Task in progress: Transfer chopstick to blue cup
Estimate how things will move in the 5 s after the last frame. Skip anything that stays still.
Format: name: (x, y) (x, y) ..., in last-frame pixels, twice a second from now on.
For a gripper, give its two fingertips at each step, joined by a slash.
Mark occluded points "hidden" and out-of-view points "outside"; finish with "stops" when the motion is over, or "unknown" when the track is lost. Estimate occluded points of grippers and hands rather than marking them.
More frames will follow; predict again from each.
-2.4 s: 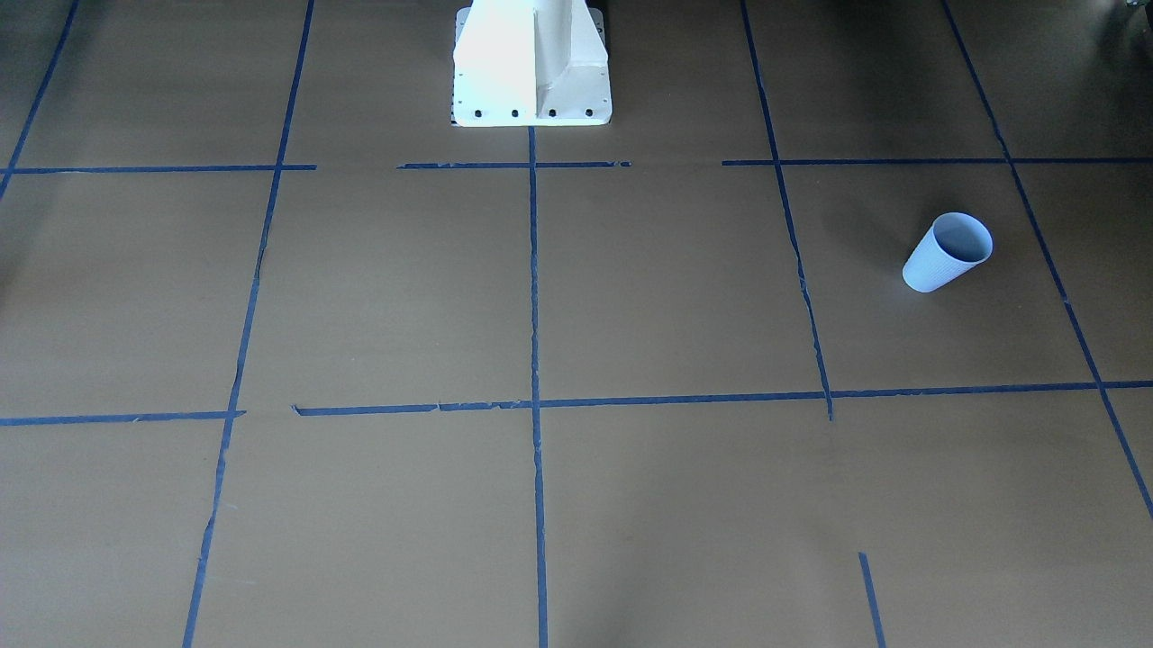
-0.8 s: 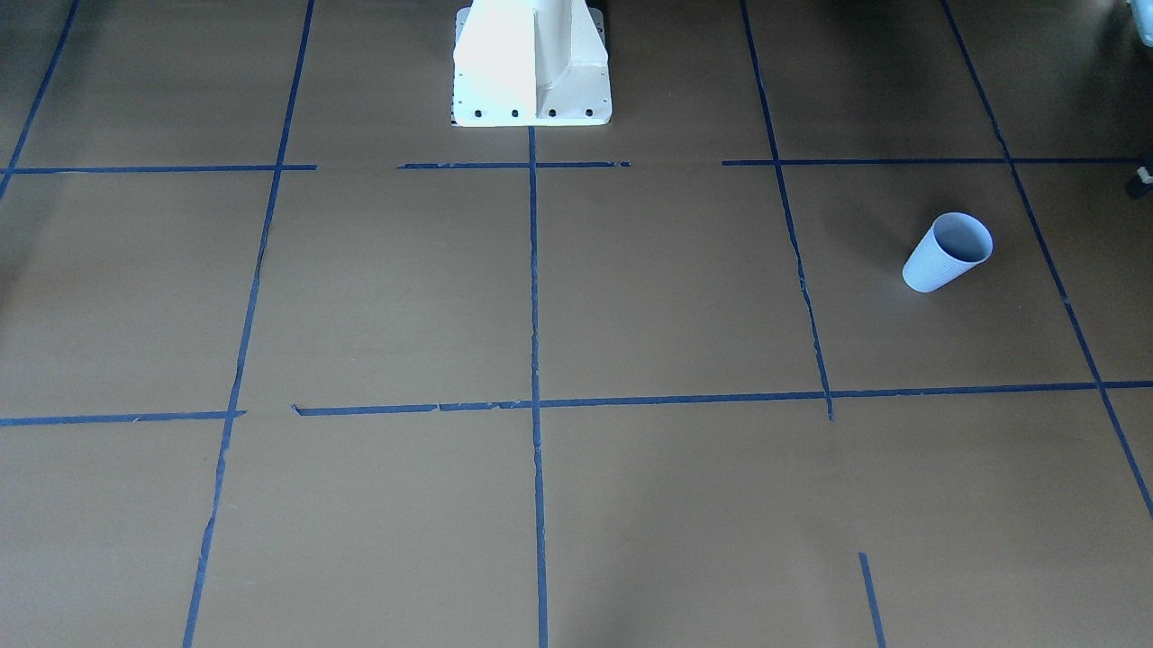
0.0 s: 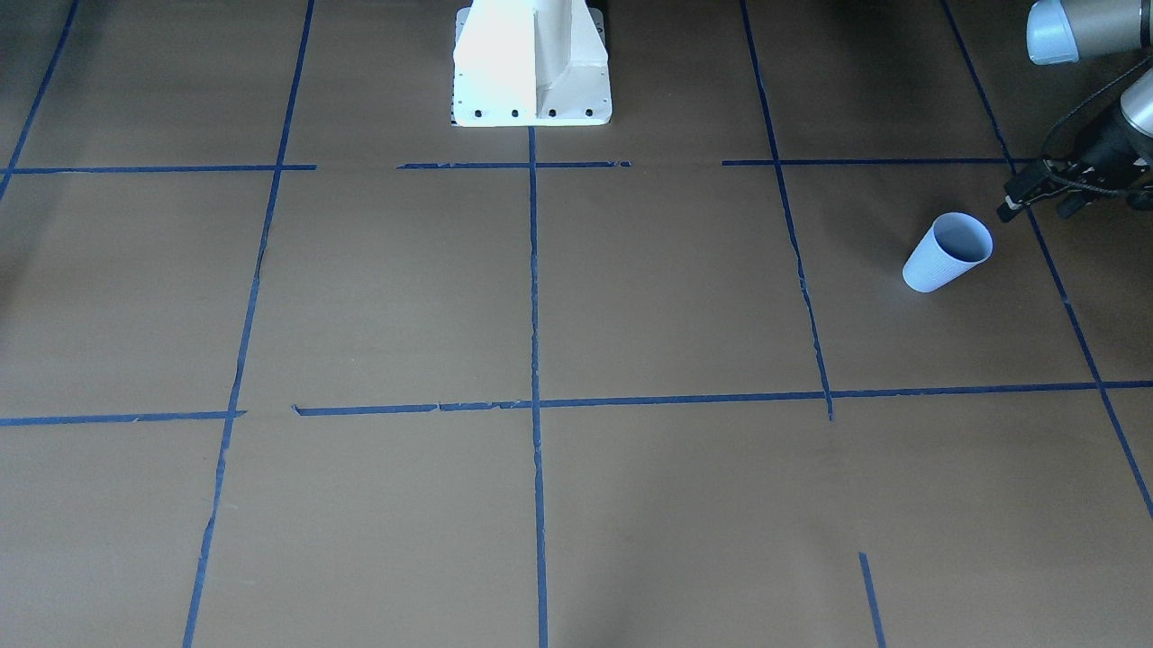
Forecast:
blue cup: (946, 252) (946, 252) (946, 252) (946, 252) (935, 235) (919, 211) (836, 193) (689, 196) (571, 224) (531, 238) (530, 243)
robot's left gripper: (1059, 213)/(1004, 217) (1036, 227)/(981, 229) (1025, 240)/(970, 241) (998, 243)/(957, 244) (965, 247)/(956, 246) (945, 210)/(943, 210) (813, 185)/(810, 186) (630, 197)/(627, 197) (571, 226)/(568, 227) (558, 230)/(555, 231) (557, 237)/(555, 238)

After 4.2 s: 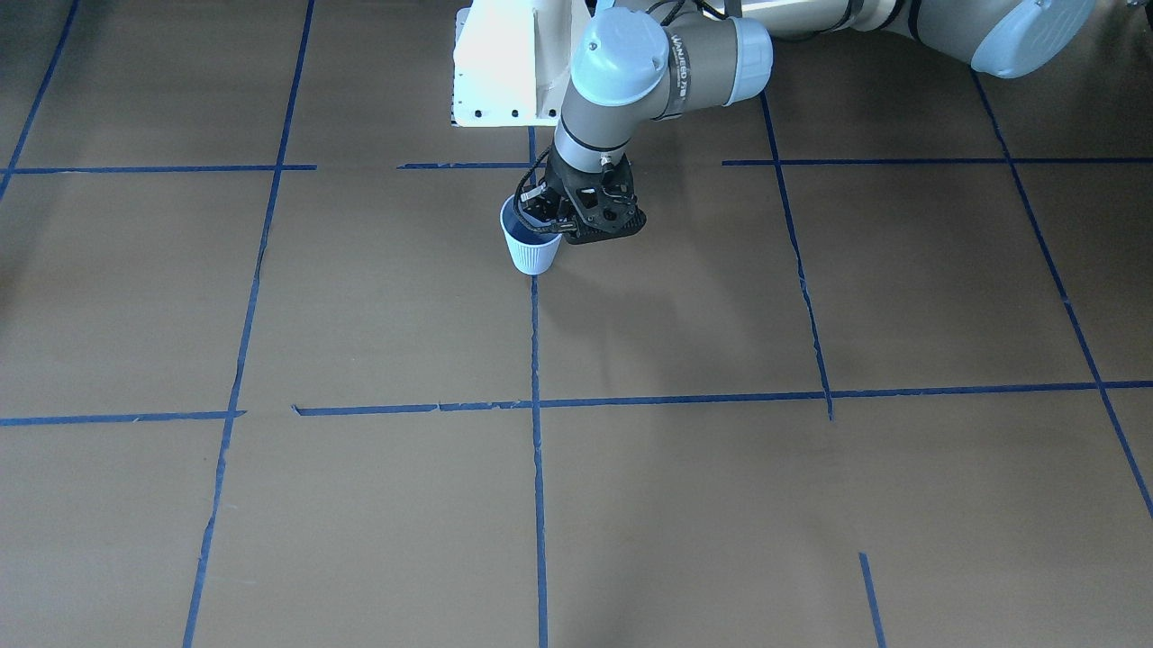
robot's left gripper: (561, 228)/(558, 228) (558, 233)/(556, 233) (557, 238)/(554, 238) (575, 233)/(533, 239) (604, 214)/(541, 222) (701, 173)/(633, 181) (817, 146)/(745, 154) (895, 129)/(820, 136) (902, 128)/(827, 136) stops

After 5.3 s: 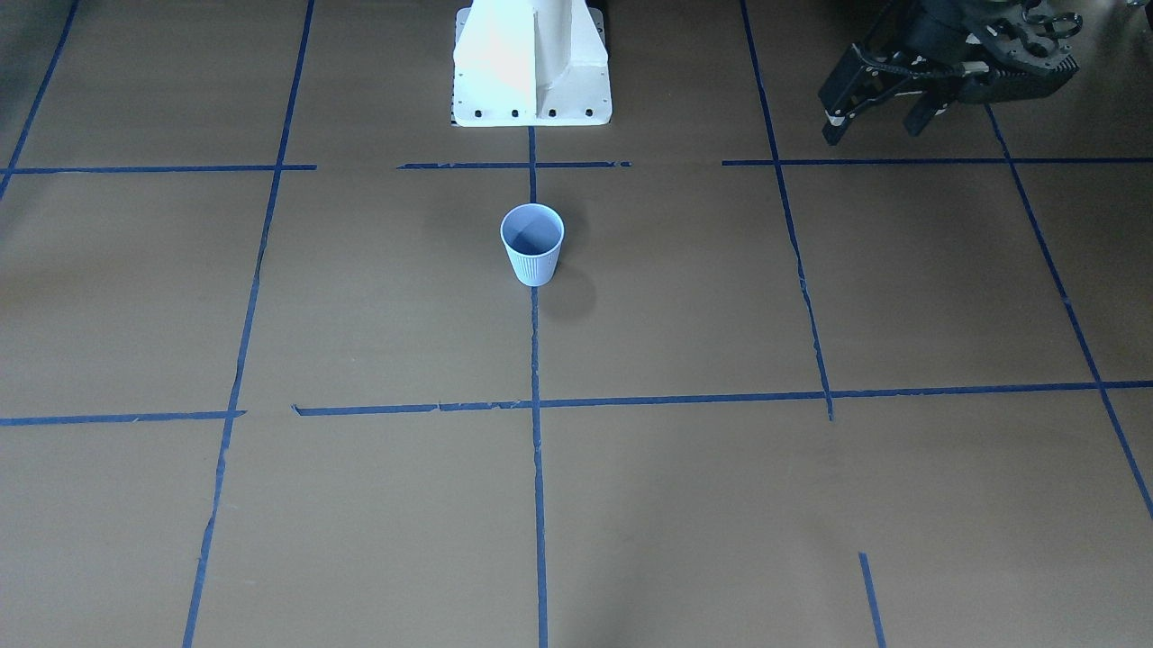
pink chopstick: hidden hidden hidden hidden hidden hidden hidden hidden (351, 221) (391, 217) (450, 210)
robot's left gripper: (903, 131)/(828, 139) (901, 132)/(827, 140) (898, 131)/(824, 139) (897, 130)/(823, 139) (895, 128)/(821, 136) (894, 128)/(820, 136) (896, 129)/(822, 136) (917, 135)/(840, 140) (1018, 145)/(936, 145) (1145, 141)/(1055, 138) outside/(1086, 139)
robot's right gripper: outside outside outside outside outside outside outside outside (256, 245)/(246, 246) (456, 202)/(448, 203) (530, 193)/(522, 194)

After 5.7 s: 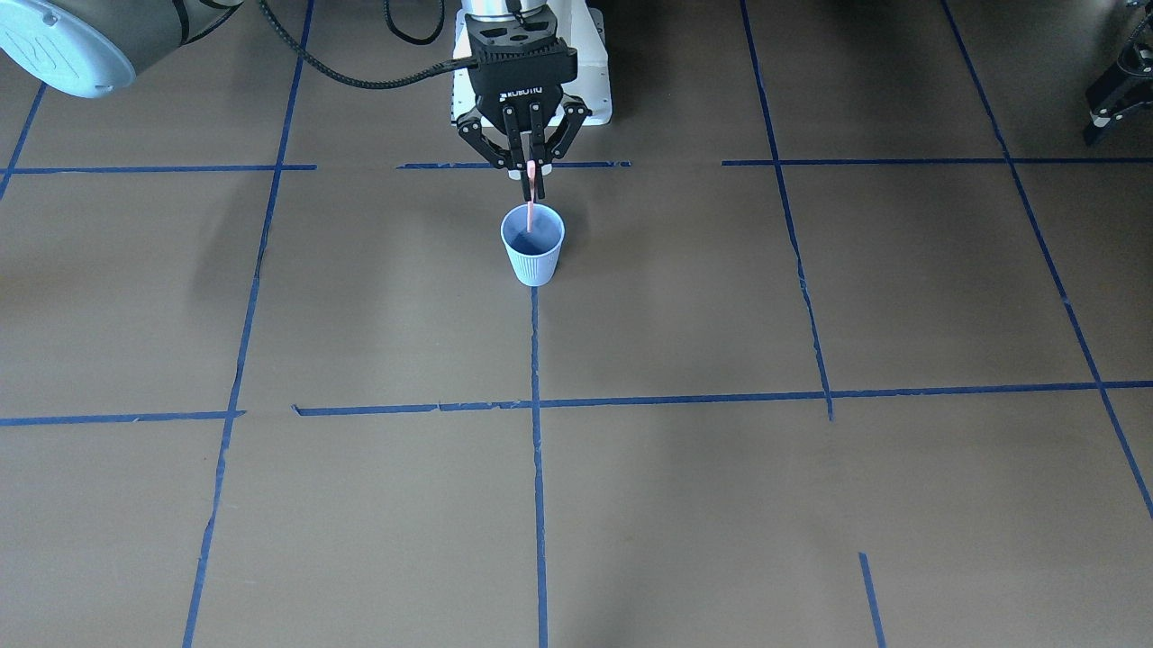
pink chopstick: (531, 200) (534, 225) (536, 250) stops
robot's left gripper: outside/(1089, 139) outside/(1089, 139) outside/(1090, 140) outside/(1123, 148) outside outside outside outside stops
robot's right gripper: (538, 198)/(531, 200) (554, 190)/(522, 196) (548, 182)/(467, 195) (353, 221)/(257, 238) (52, 269)/outside outside outside outside outside outside outside

